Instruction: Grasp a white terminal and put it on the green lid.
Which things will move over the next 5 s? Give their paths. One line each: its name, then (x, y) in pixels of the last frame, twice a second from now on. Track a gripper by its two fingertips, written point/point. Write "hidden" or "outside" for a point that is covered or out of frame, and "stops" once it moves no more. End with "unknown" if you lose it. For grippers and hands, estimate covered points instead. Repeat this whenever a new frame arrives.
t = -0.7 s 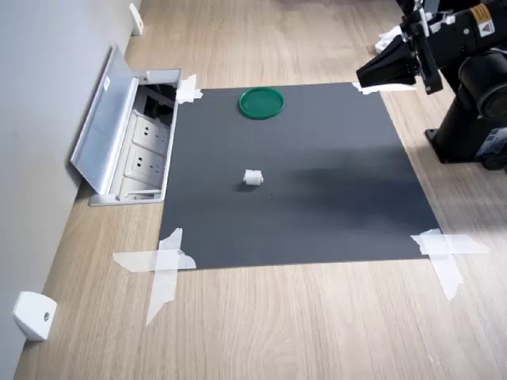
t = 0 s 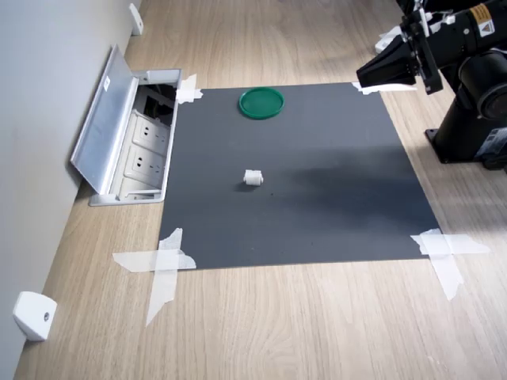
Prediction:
black robot gripper: (358, 75)/(361, 83) (358, 75)/(361, 83) (358, 75)/(361, 83) (348, 66)/(352, 74) (339, 57)/(343, 65) (307, 76)/(314, 87) (269, 101)/(281, 116) (251, 129)/(268, 150) (250, 151)/(270, 178) (246, 163)/(263, 189) (247, 171)/(259, 190)

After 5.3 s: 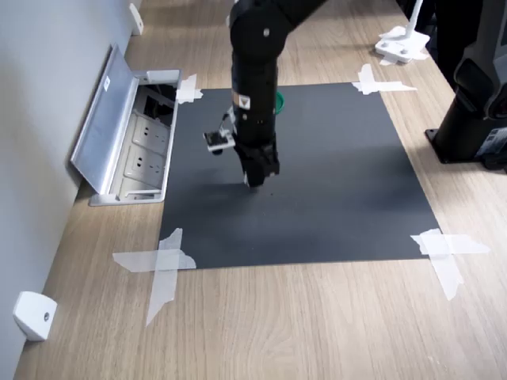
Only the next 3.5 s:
white terminal: (253, 178) (262, 94) (268, 85) (262, 95) stops
black robot gripper: (250, 174)/(256, 185) (260, 90)/(265, 101) (266, 82)/(270, 92) (258, 92)/(265, 104) (250, 32)/(257, 50) (315, 54)/(320, 62) (352, 95)/(356, 103) (351, 95)/(355, 103)

